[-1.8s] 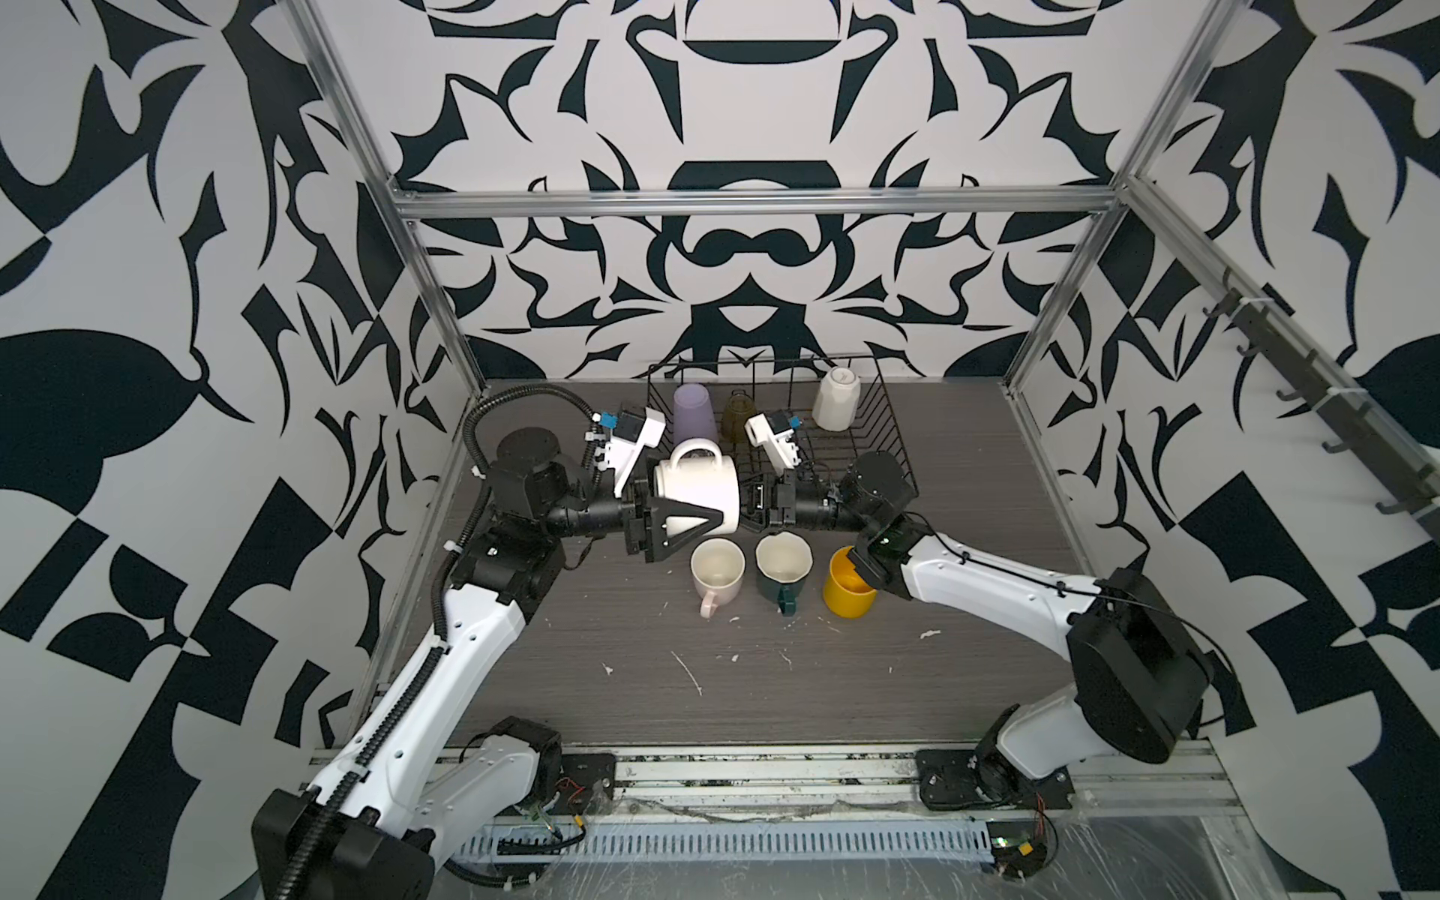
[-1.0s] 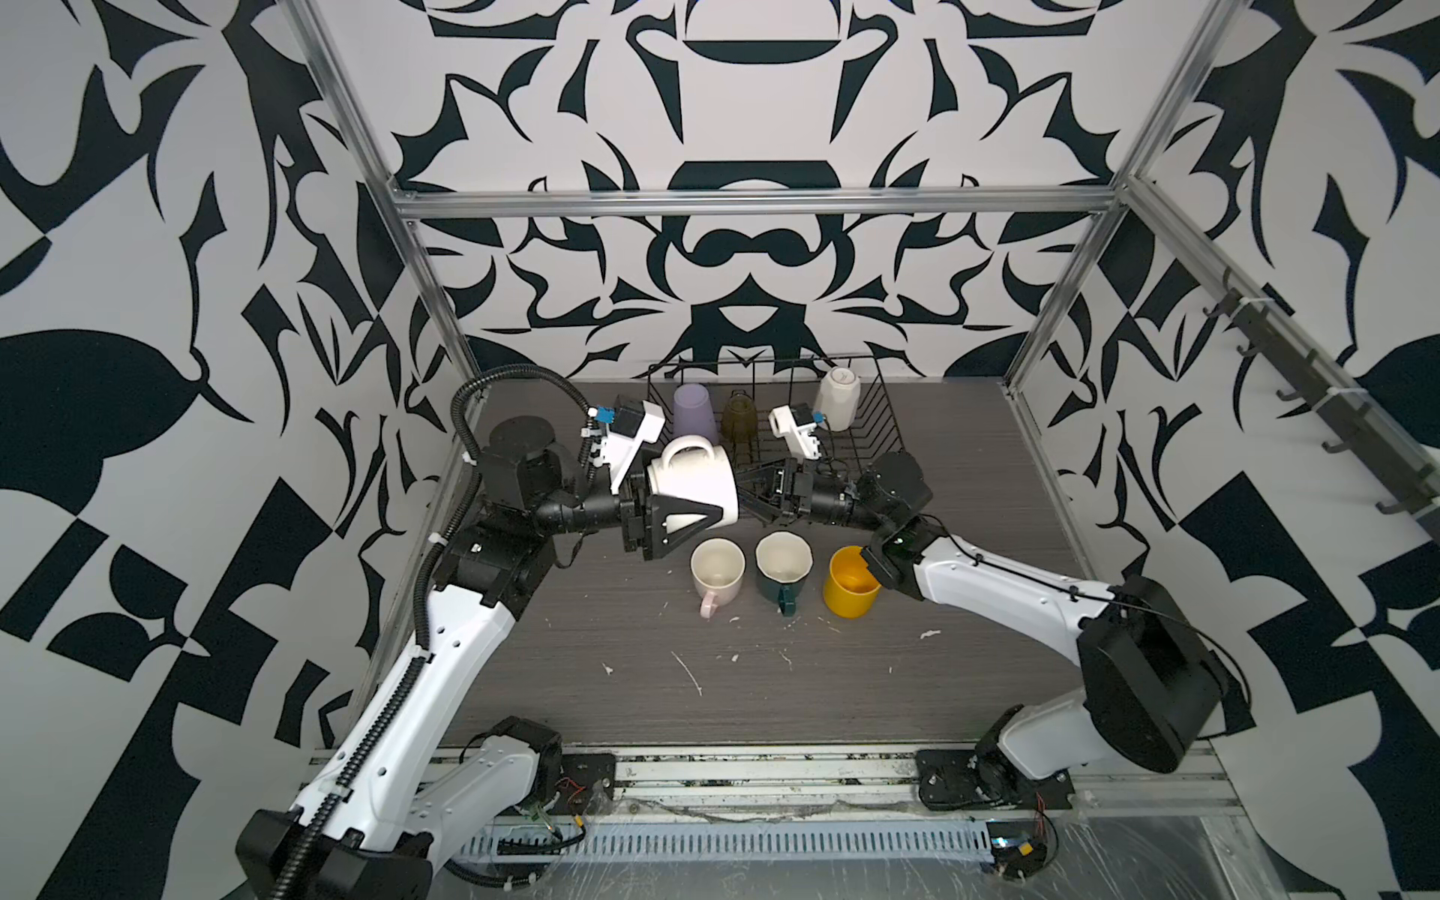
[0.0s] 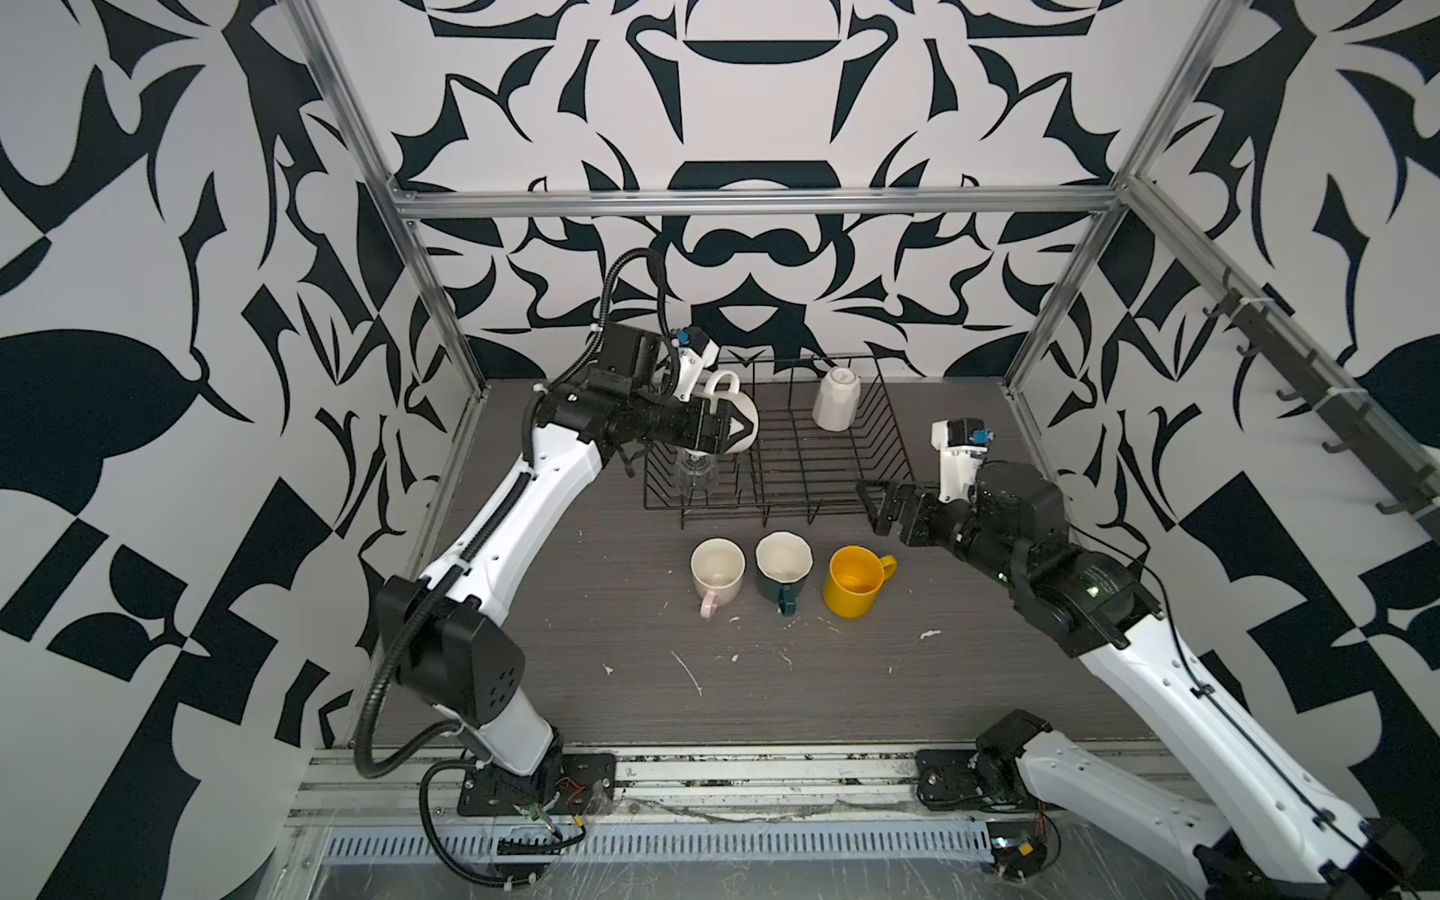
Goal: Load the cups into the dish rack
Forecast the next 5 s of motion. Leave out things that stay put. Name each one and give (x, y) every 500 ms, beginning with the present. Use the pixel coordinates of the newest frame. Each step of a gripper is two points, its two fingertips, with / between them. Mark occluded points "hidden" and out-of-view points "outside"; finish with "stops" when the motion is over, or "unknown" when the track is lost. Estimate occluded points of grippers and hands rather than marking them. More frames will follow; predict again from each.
white mug: (727, 418) (731, 428) (735, 440) (739, 450) (740, 455) (740, 456) (740, 458) (742, 459) (749, 463) (757, 471) (760, 476)
robot's left gripper: (708, 419)/(751, 428) (721, 424)/(767, 436) (718, 436)/(763, 449) (721, 444)/(765, 460) (720, 450)/(763, 466) (720, 450)/(762, 466) (722, 443)/(768, 461) (727, 439)/(769, 455) (732, 439)/(772, 458) (752, 451)/(787, 479) (752, 443)/(790, 475)

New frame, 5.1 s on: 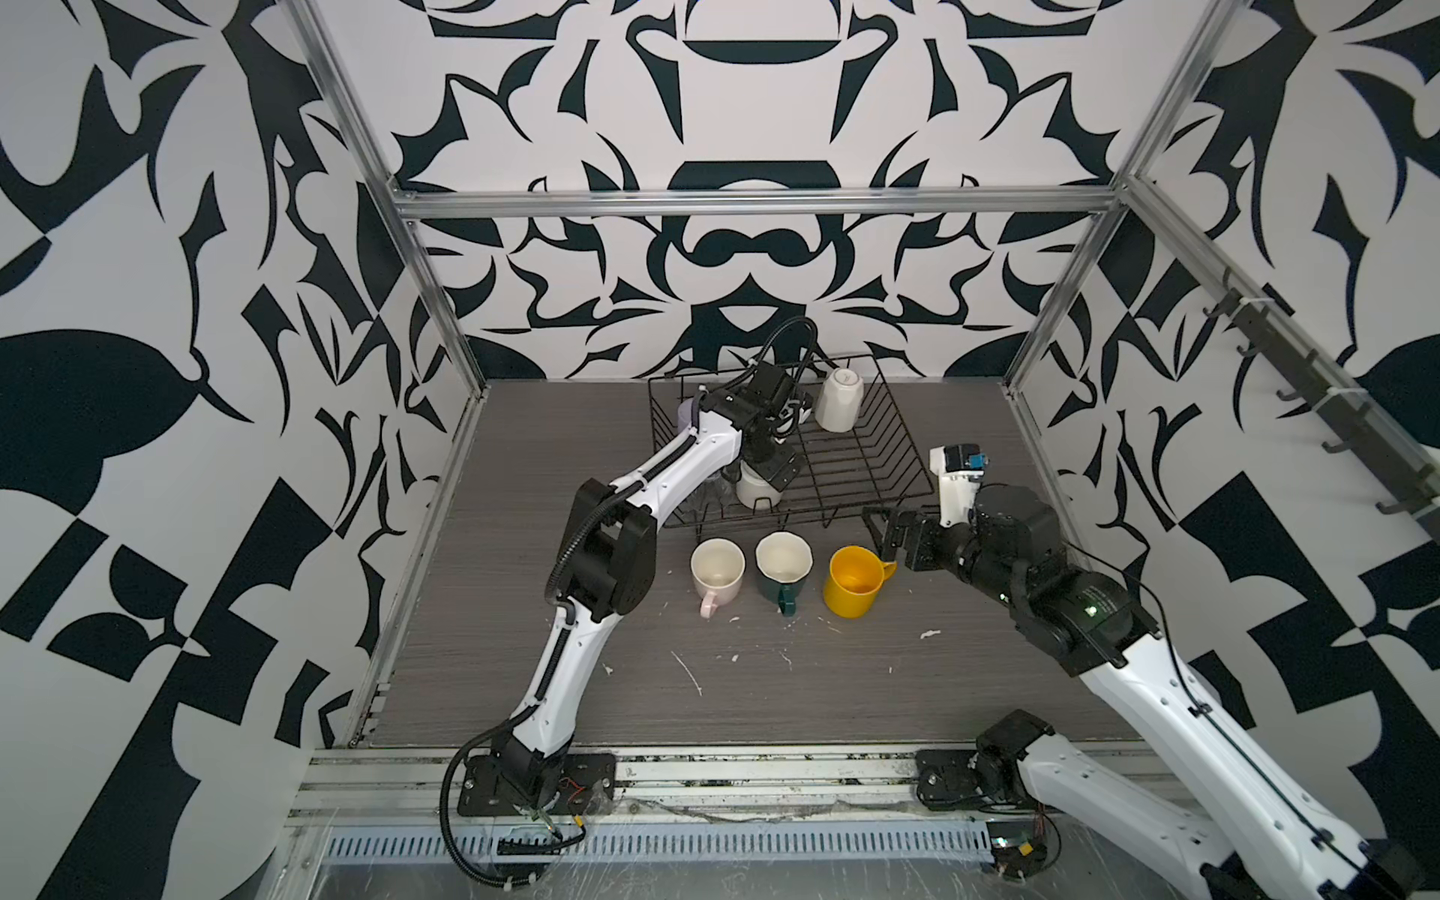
yellow mug: (855, 580) (855, 580) (855, 580) (855, 580) (853, 580) (853, 582) (853, 586) (860, 567) (840, 520) (804, 498) (778, 501)
robot's left gripper: (752, 442)/(790, 474) (751, 419)/(796, 450) (674, 379)/(733, 389) (614, 432)/(674, 427) (599, 440)/(659, 432) (593, 449)/(653, 441) (592, 452)/(652, 443) (591, 455)/(648, 442) (633, 452)/(671, 437) (704, 446)/(710, 439) (739, 465)/(736, 462)
robot's right gripper: (865, 511)/(920, 510) (867, 516)/(923, 514) (869, 537)/(918, 533) (872, 572)/(906, 572) (863, 574)/(885, 576) (863, 577)/(877, 578) (872, 583)/(878, 584) (894, 566)/(899, 566) (864, 520)/(869, 520) (821, 486)/(824, 485) (794, 485)/(796, 483)

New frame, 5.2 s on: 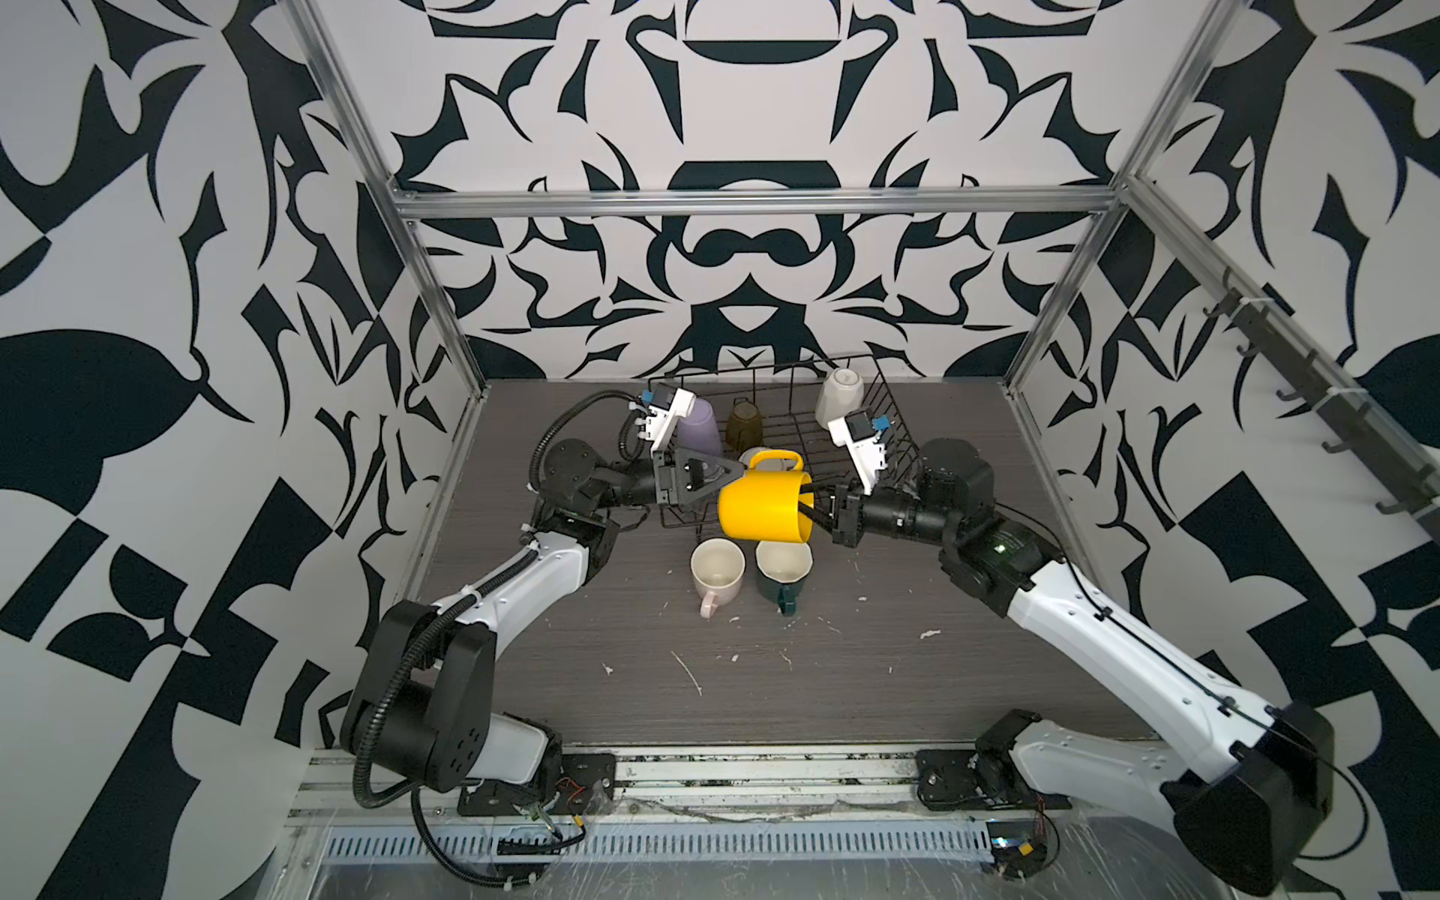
yellow mug: (767, 502) (760, 506) (755, 508) (753, 503) (751, 496) (749, 496) (746, 483) (731, 448) (712, 446) stops
robot's left gripper: (746, 470)/(742, 469) (757, 482)/(751, 485) (764, 491)/(754, 497) (768, 498)/(756, 507) (770, 502)/(758, 513) (770, 501)/(758, 511) (760, 491)/(751, 497) (730, 444)/(751, 448) (696, 456)/(733, 452) stops
robot's right gripper: (784, 492)/(786, 490) (776, 493)/(778, 490) (772, 493)/(775, 488) (771, 484)/(774, 480) (768, 477)/(771, 473) (767, 479)/(770, 474) (798, 472)/(815, 454) (893, 451)/(919, 449) (923, 465)/(944, 470) (915, 465)/(934, 470) (915, 475)/(923, 476)

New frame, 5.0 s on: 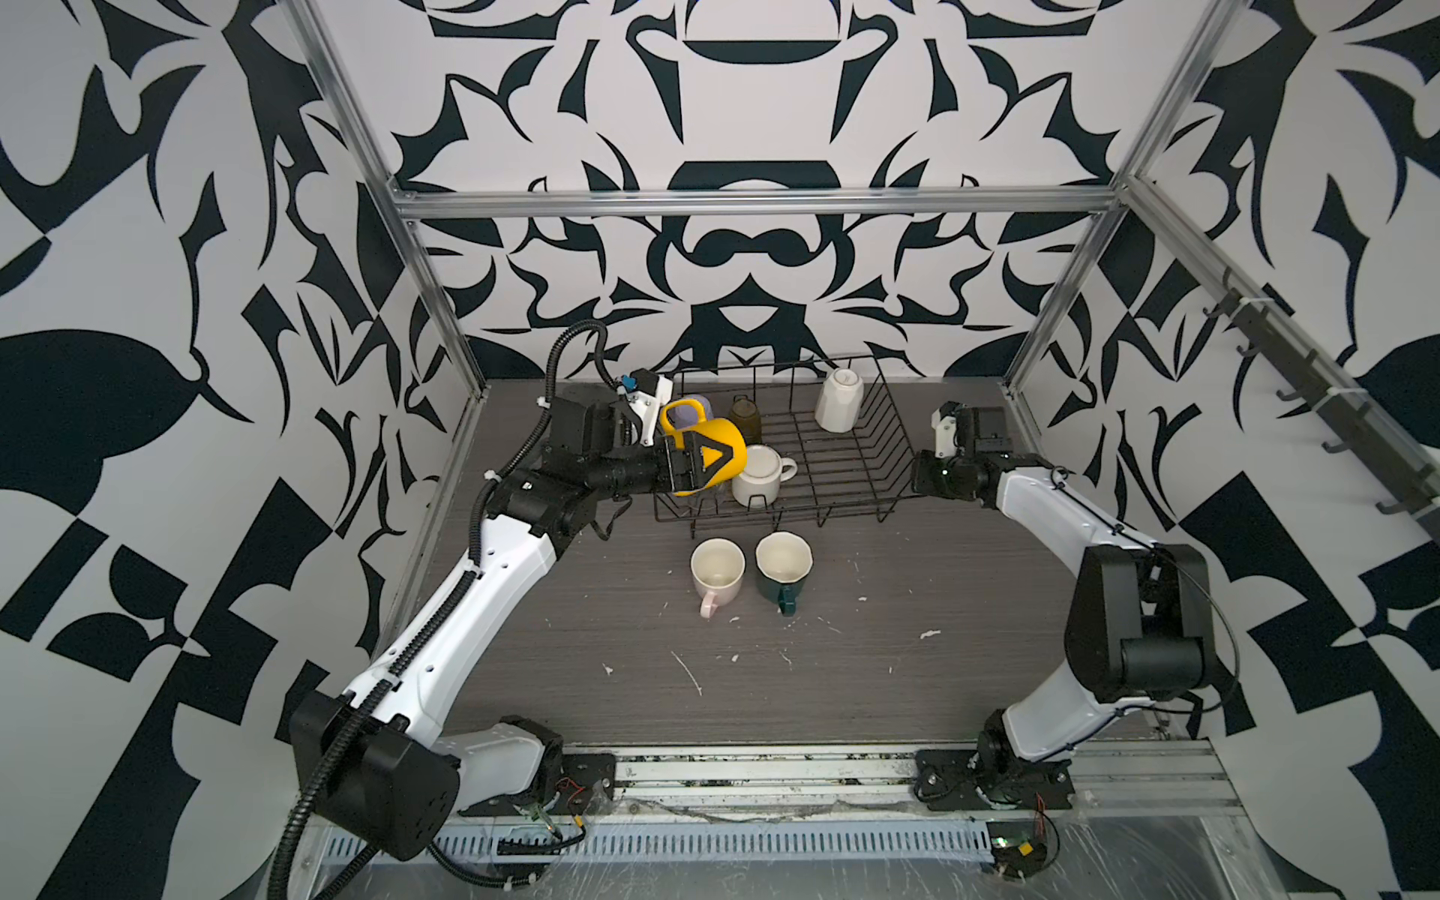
yellow mug: (704, 448) (706, 445) (709, 439) (758, 414) (812, 427) (814, 451) (813, 470) (814, 476) stops
robot's left gripper: (691, 456)/(729, 452) (691, 456)/(729, 452) (694, 446)/(734, 440) (739, 420)/(785, 419) (799, 432)/(844, 437) (803, 465)/(847, 474) (796, 471)/(838, 488) (794, 476)/(833, 500) stops
robot's right gripper: (915, 475)/(923, 476) (914, 488)/(920, 489) (909, 494)/(930, 498) (925, 472)/(959, 479) (922, 524)/(959, 535) (920, 547)/(956, 558) (916, 556)/(951, 568) stops

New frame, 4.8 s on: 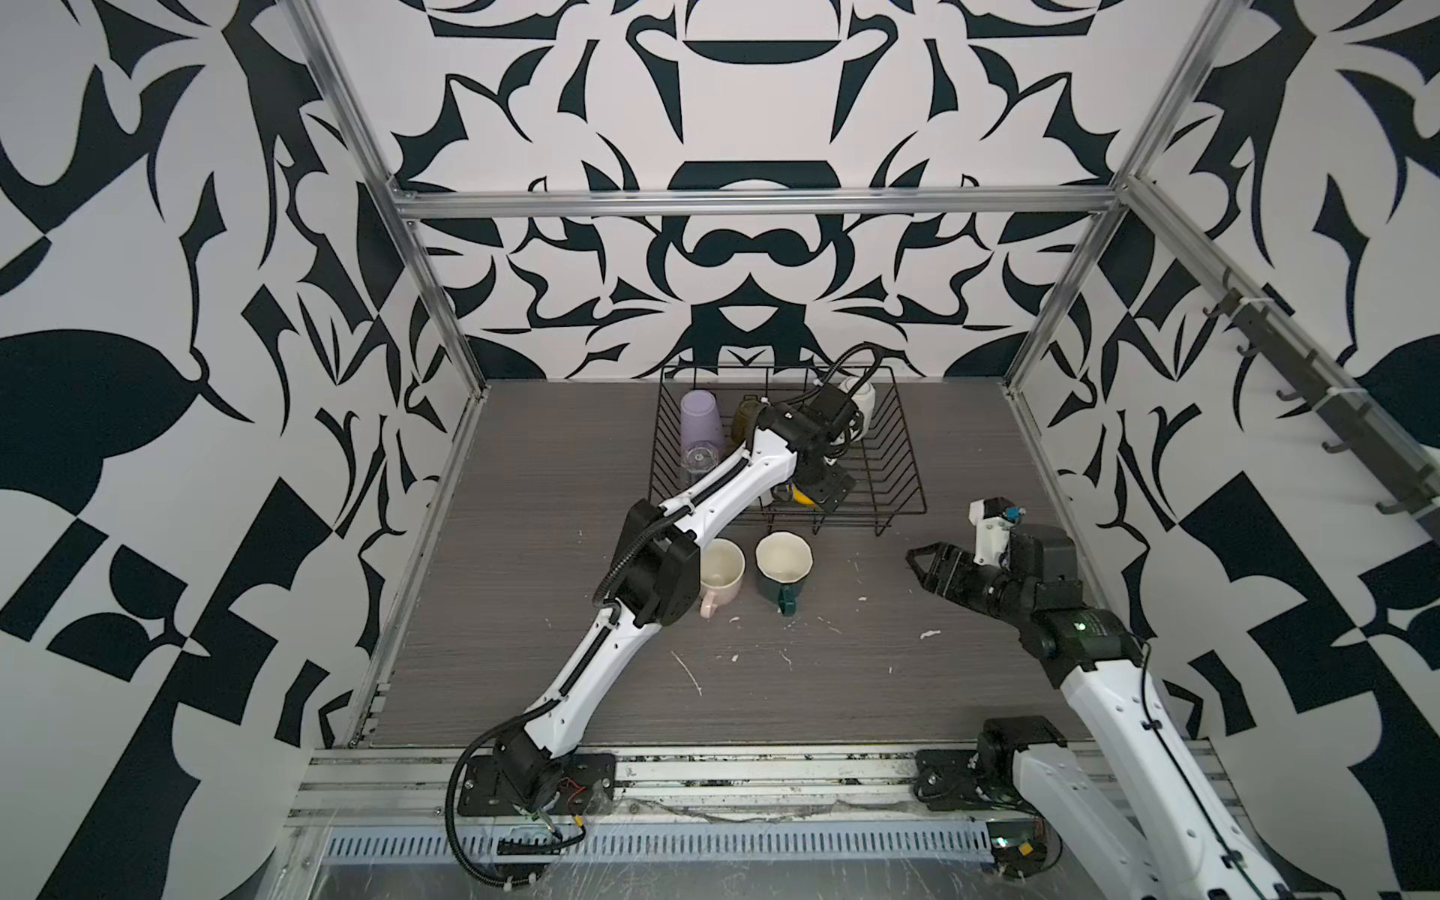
pale pink mug: (716, 574) (716, 574) (716, 574) (716, 574) (716, 574) (716, 574) (716, 574) (716, 574) (716, 579) (717, 577) (745, 549)
robot's left gripper: (799, 470)/(838, 499) (800, 467)/(842, 500) (797, 453)/(842, 486) (737, 407)/(797, 430) (628, 522)/(686, 526) (665, 556)/(710, 555) (678, 565)/(712, 563) (684, 570)/(708, 569) (693, 570)/(699, 570) (682, 575)/(686, 575) (691, 518)/(695, 518)
robot's right gripper: (909, 554)/(941, 569) (908, 557)/(940, 571) (911, 553)/(944, 566) (913, 545)/(945, 557) (907, 546)/(939, 557) (905, 544)/(938, 555) (905, 544)/(938, 554) (905, 542)/(937, 552) (904, 542)/(937, 552) (902, 539)/(933, 550) (888, 515)/(916, 525)

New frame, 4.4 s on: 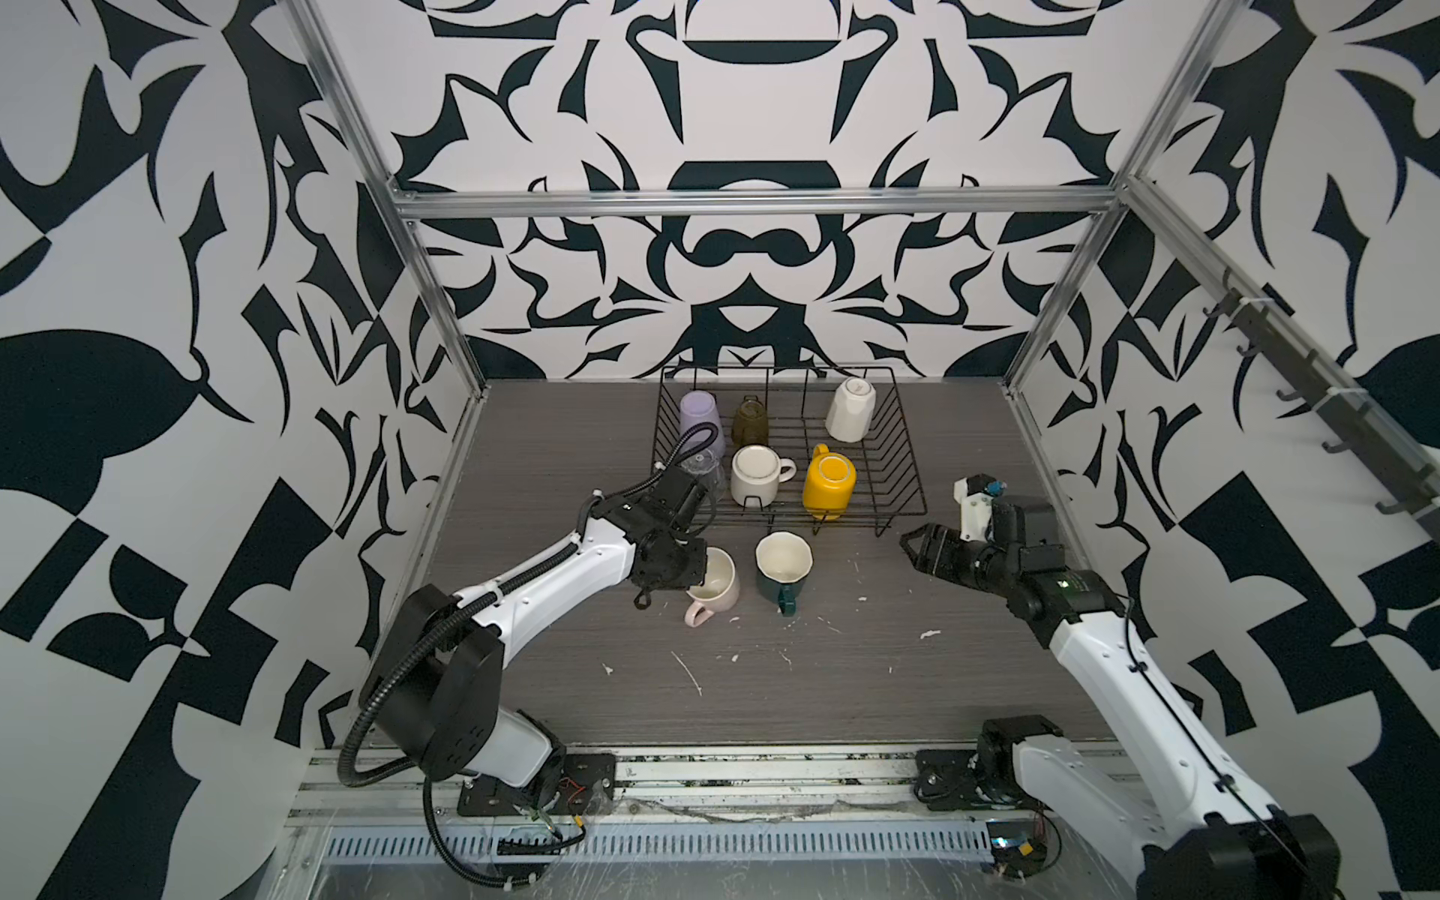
pale pink mug: (711, 583) (740, 555) (768, 527) (796, 500) stops
robot's left gripper: (686, 575)/(690, 575) (679, 530)/(683, 531) (745, 490)/(747, 491) (765, 483)/(767, 484) stops
robot's right gripper: (902, 539)/(934, 550) (894, 523)/(924, 534) (875, 483)/(891, 486) (855, 510)/(854, 485) (816, 511)/(817, 482) (798, 508)/(799, 481) stops

